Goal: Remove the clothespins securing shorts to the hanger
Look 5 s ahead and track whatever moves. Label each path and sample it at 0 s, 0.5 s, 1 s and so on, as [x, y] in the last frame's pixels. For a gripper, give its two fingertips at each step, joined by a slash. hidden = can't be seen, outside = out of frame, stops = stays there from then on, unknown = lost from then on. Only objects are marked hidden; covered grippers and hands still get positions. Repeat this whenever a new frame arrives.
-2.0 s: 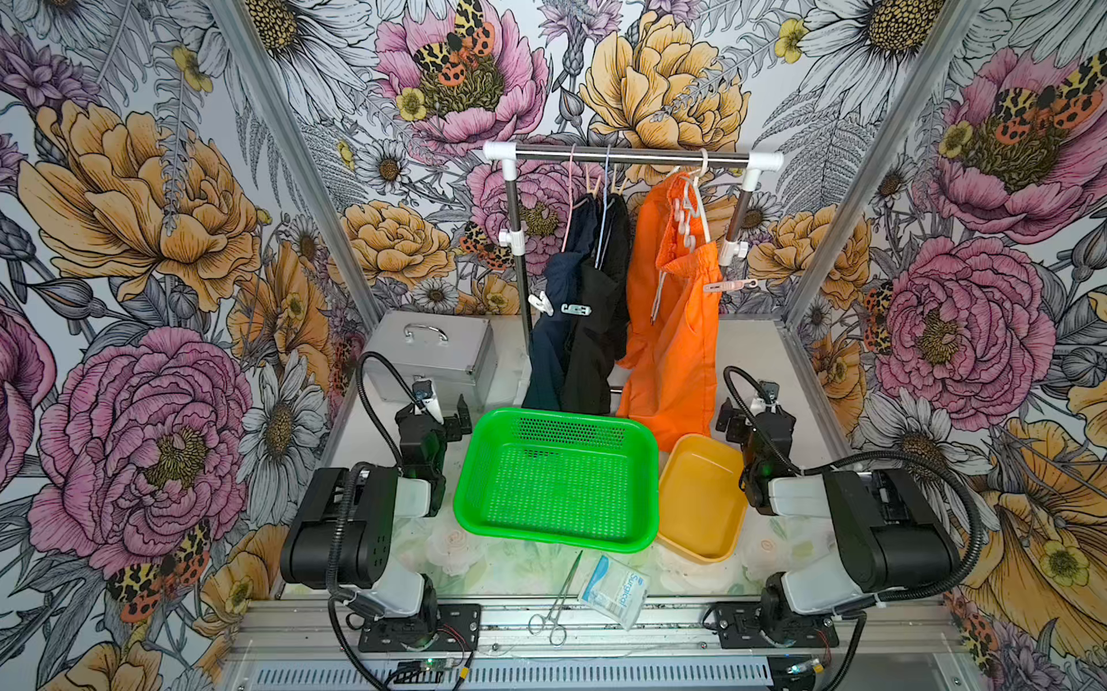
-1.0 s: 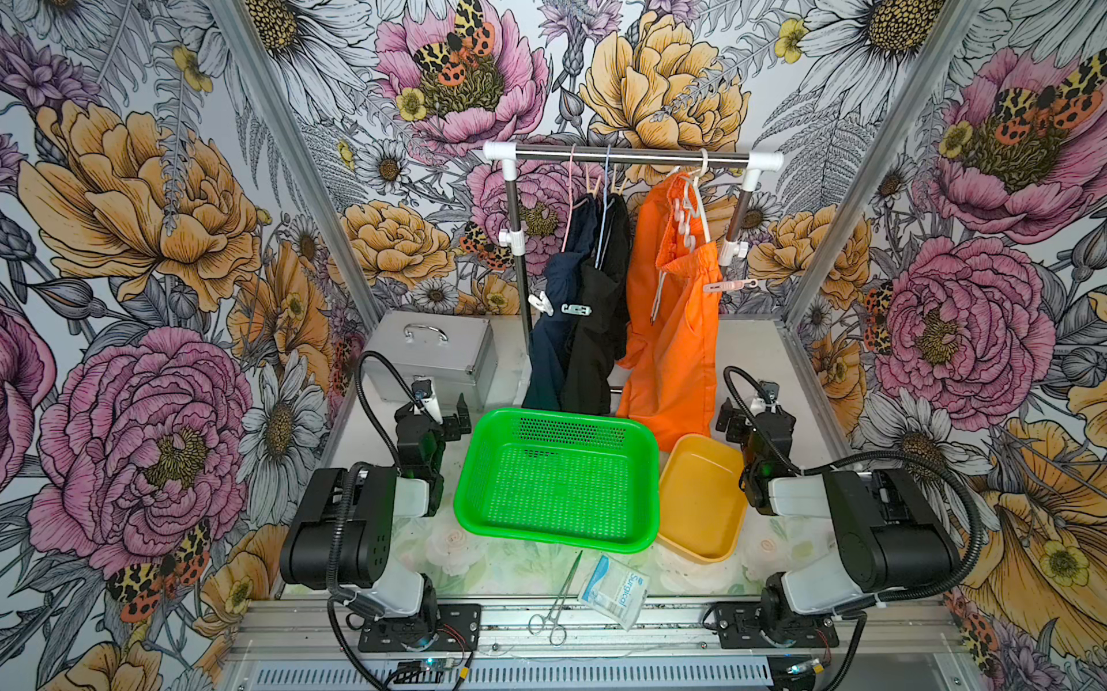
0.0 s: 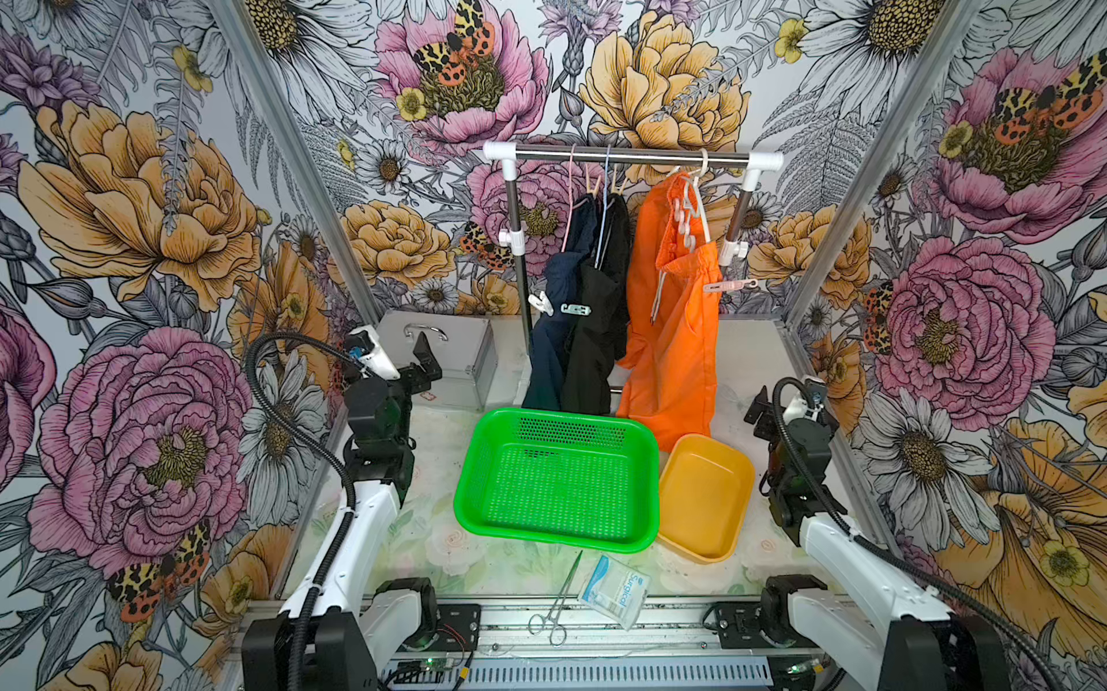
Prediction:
navy shorts: [555, 306] [555, 306] [555, 306] [554, 306] [554, 306] [553, 304] [552, 301] [549, 302] [546, 308] [539, 319] [528, 337]
pink hanger: [566, 228] [566, 228] [565, 228] [565, 228] [564, 228] [563, 225] [561, 220] [558, 221] [552, 228] [543, 244] [533, 269]
yellow clothespin: [592, 185] [592, 185] [592, 185] [592, 184] [593, 183] [590, 180] [586, 174] [583, 174] [581, 178] [577, 185] [573, 207]
white clothespin: [540, 302] [540, 302] [539, 302] [536, 302] [534, 301] [534, 301] [537, 301] [534, 303] [526, 311] [513, 333] [499, 360]
left gripper: [381, 337]/[422, 332] [452, 287]/[487, 283] [511, 246]/[542, 243] [524, 242]/[553, 239] [538, 238]/[565, 235] [548, 236]/[568, 233] [555, 234]/[566, 233] [554, 236]/[563, 236] [548, 242]/[556, 242] [538, 261]/[547, 261] [526, 288]/[535, 288]

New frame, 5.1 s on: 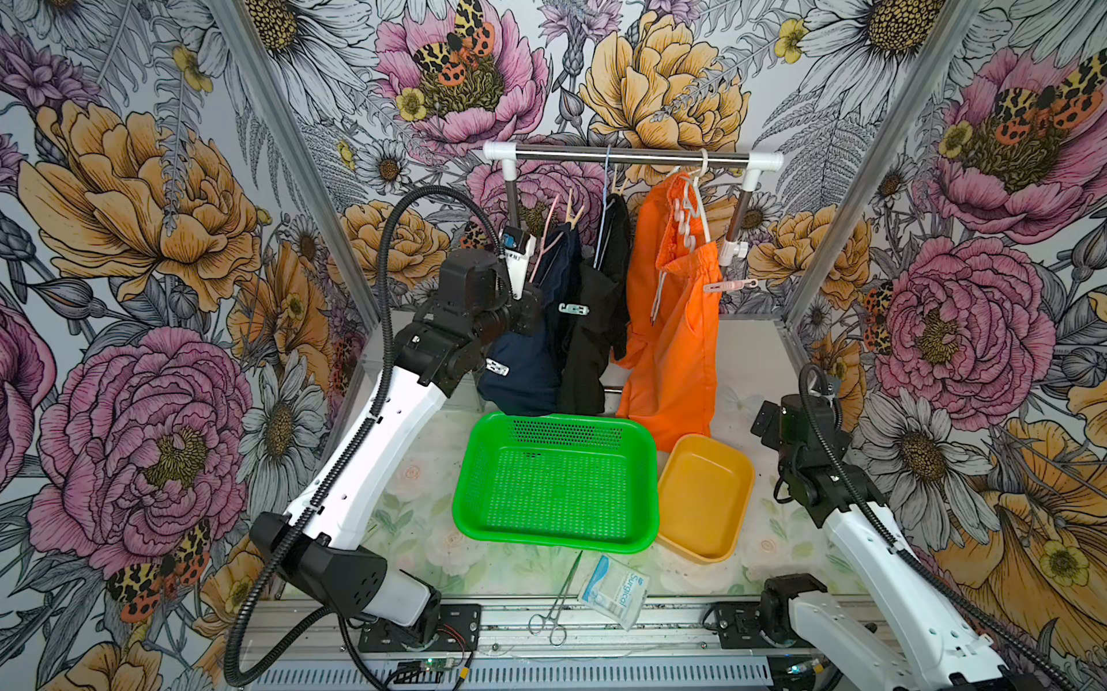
navy shorts: [526, 340] [514, 340] [493, 332] [502, 338] [510, 345] [533, 353] [553, 385] [535, 430] [529, 441] [526, 446] [516, 457]
pink hanger: [531, 275] [495, 285] [455, 273] [451, 272] [447, 270] [470, 276] [500, 316] [468, 394] [477, 395] [490, 384] [485, 402]
yellow clothespin: [573, 212] [553, 195] [505, 155] [530, 144] [556, 132] [592, 143] [619, 200] [599, 269] [592, 287] [590, 295] [591, 318]
white clothespin: [496, 366] [451, 394] [412, 408] [394, 420] [376, 433] [384, 434] [406, 444] [370, 516] [381, 510] [397, 494] [382, 510]
left gripper: [524, 294]/[533, 294] [488, 306]/[496, 309] [441, 297]/[450, 302] [439, 298]/[447, 305] [437, 300]/[444, 308] [461, 302]/[467, 310] [488, 331]/[495, 338] [455, 405]/[460, 413] [459, 409]/[464, 418] [470, 402]/[475, 411] [468, 417]/[473, 425]
right gripper: [764, 403]/[803, 406] [764, 401]/[803, 404] [766, 399]/[804, 403] [766, 396]/[804, 401] [765, 394]/[803, 400] [766, 393]/[804, 401] [766, 394]/[803, 404] [755, 385]/[787, 406] [749, 383]/[778, 407] [745, 381]/[770, 407] [741, 377]/[763, 405]

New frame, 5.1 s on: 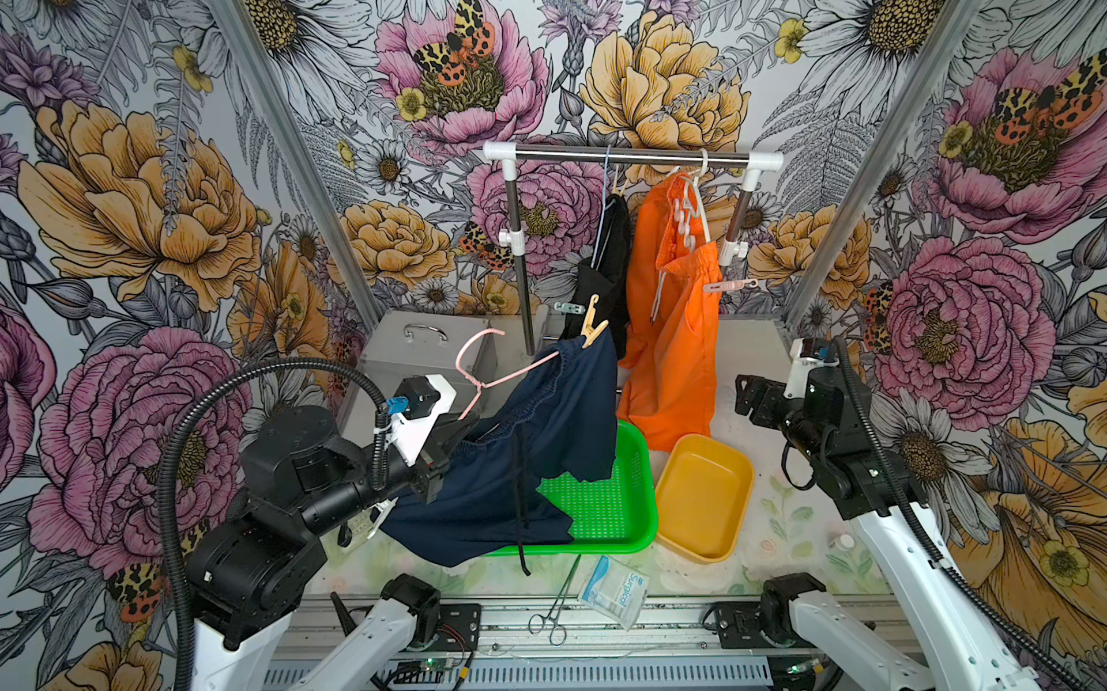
navy shorts: [514, 460] [521, 464] [535, 455] [543, 437] [539, 437] [543, 455] [545, 468] [543, 468] [547, 474] stops
pink hanger: [484, 406] [483, 425] [514, 388] [534, 345] [526, 347] [535, 384] [532, 414] [524, 417] [535, 426] stops
yellow clothespin: [592, 323] [607, 349] [630, 335] [639, 305] [626, 305] [645, 348] [645, 379] [639, 377] [654, 391] stops
white clothespin: [379, 513] [360, 529] [388, 477] [419, 416] [423, 414] [428, 440] [426, 469] [419, 484] [426, 484] stops
left gripper: [467, 420]/[472, 428] [459, 441]/[464, 449] [492, 401]/[497, 410] [518, 354]/[522, 362] [512, 355]/[516, 362] [520, 391]/[524, 400] [518, 419]/[521, 428] [509, 425]/[512, 434] [519, 433]/[522, 441] stops
right gripper: [740, 377]/[761, 404] [740, 379]/[760, 407] [741, 381]/[761, 408] [744, 382]/[763, 409] [743, 381]/[762, 409] [739, 380]/[749, 406] [723, 377]/[695, 391] [698, 369]/[679, 404] [668, 368]/[657, 404] [649, 373]/[646, 404] [644, 379]/[644, 399]

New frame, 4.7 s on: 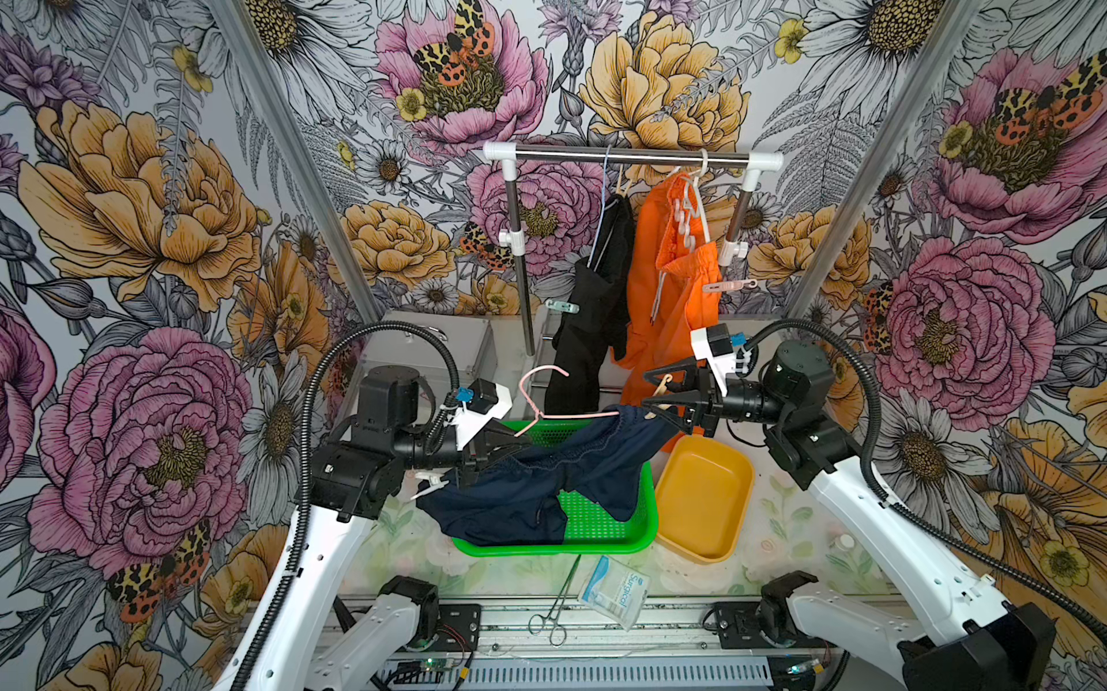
navy shorts: [548, 477] [548, 477] [548, 477] [547, 473] [549, 474] [551, 475] [553, 476] [552, 476] [538, 470] [526, 483] [526, 487]
yellow clothespin: [661, 397] [661, 396] [661, 396] [654, 389] [657, 391] [661, 393] [665, 395] [679, 386] [711, 408] hidden hidden
white clothespin: [429, 484] [429, 484] [429, 484] [426, 484] [427, 486] [428, 488] [430, 488] [424, 492] [405, 499] [399, 505] [423, 488]
left gripper: [526, 435]/[528, 444] [526, 435]/[528, 444] [526, 435]/[528, 444] [519, 434]/[521, 442] [521, 436]/[523, 444] [523, 438]/[525, 447] [526, 440]/[528, 449] [522, 439]/[523, 448] [505, 434]/[509, 442] [503, 442]/[506, 451] [521, 434]/[524, 443]
right gripper: [645, 375]/[645, 403] [643, 382]/[643, 397] [642, 380]/[642, 399] [645, 377]/[643, 409] [642, 378]/[643, 404] [639, 380]/[642, 399] [641, 382]/[643, 395] [661, 366]/[660, 378] [702, 382]/[695, 389] [715, 426]/[706, 436] [718, 445]/[709, 456]

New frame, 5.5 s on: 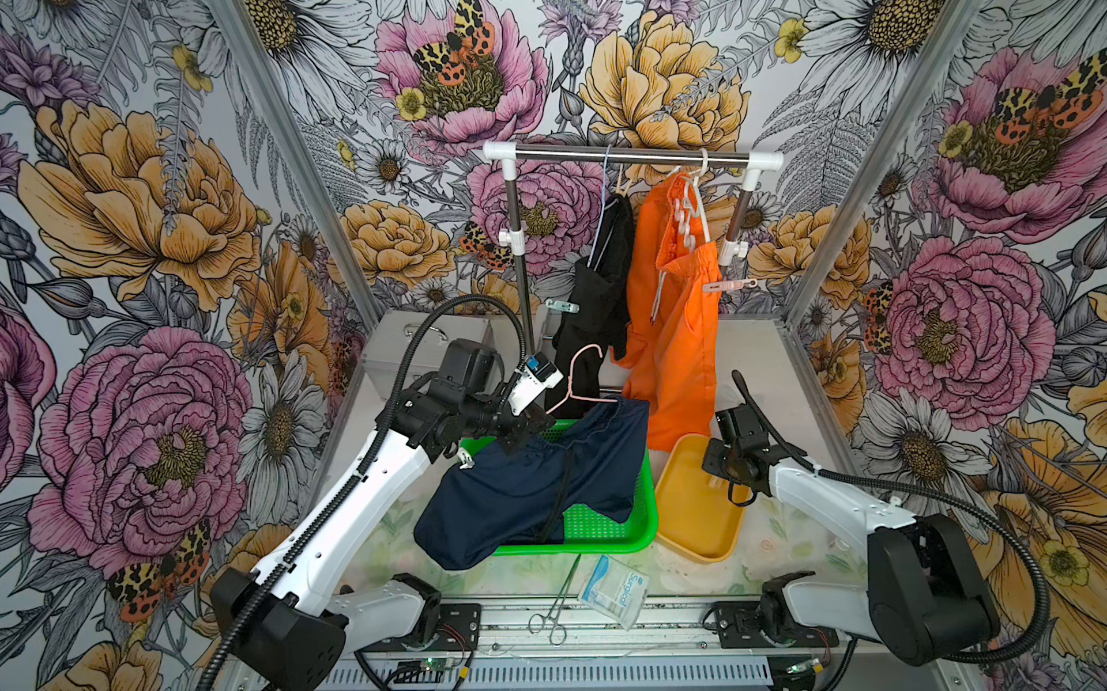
navy shorts: [534, 484] [541, 474] [549, 452] [563, 444] [559, 448] [554, 452] [552, 459] [554, 469] [555, 478] [558, 479] [565, 479]
pink hanger: [566, 409] [574, 393] [566, 368] [572, 363] [563, 373] [553, 384] [556, 393] [571, 402] [586, 411] [591, 407] [598, 405]
yellow clothespin: [716, 475] hidden hidden hidden hidden hidden hidden hidden [688, 477] stops
white clothespin: [464, 456] [480, 438] [466, 434] [467, 434] [456, 445] [445, 457] [445, 461] [456, 457] [467, 454] [473, 449] [485, 432]
yellow tray: [702, 498] [744, 485] [752, 482] [749, 482] [734, 485] [718, 488] stops
left gripper: [550, 416]/[553, 425] [558, 399]/[562, 407] [552, 376]/[556, 385] [558, 372]/[562, 380] [549, 381]/[552, 390] [538, 392]/[541, 401] [539, 402]/[543, 410] [552, 410]/[555, 418] [564, 418]/[567, 426] [567, 412]/[571, 423] [552, 388]/[572, 422]
right gripper: [714, 446]/[706, 458] [708, 426]/[699, 438] [714, 425]/[705, 439] [718, 438]/[707, 452] [712, 435]/[699, 449] [705, 430]/[689, 444] [684, 418]/[667, 434] [649, 398]/[633, 418] [615, 378]/[599, 402] [588, 379]/[580, 391] [582, 383]/[578, 390]

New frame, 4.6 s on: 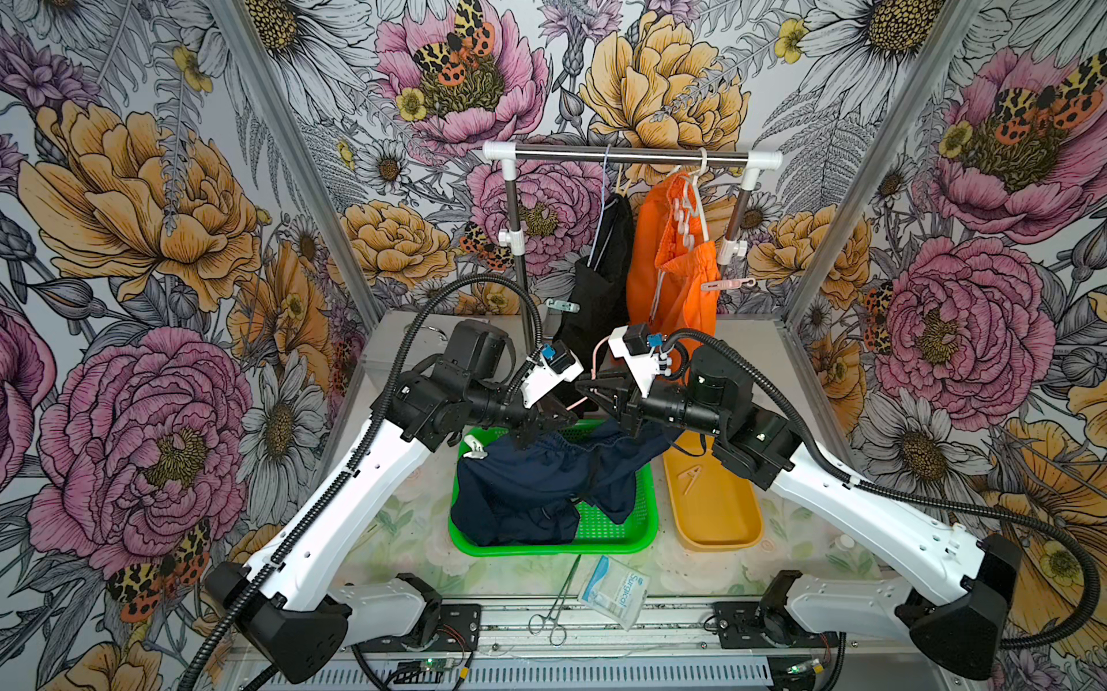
pink hanger: [592, 404] [600, 406] [609, 407] stops
white clothespin: [474, 447] [490, 427] [498, 424] [498, 427] [495, 432] [493, 435] [491, 439] [491, 441] [493, 446] [491, 447] [493, 435]
left gripper: [567, 409]/[571, 422] [547, 380]/[573, 422] [474, 394]/[508, 424] [471, 404]/[498, 431] [485, 413]/[501, 438] [495, 418]/[505, 442] [502, 418]/[512, 447] [505, 425]/[509, 446] [505, 427]/[509, 442] [503, 423]/[507, 437] [505, 411]/[512, 423]
right gripper: [581, 382]/[576, 389] [583, 384]/[579, 390] [592, 384]/[588, 390] stops

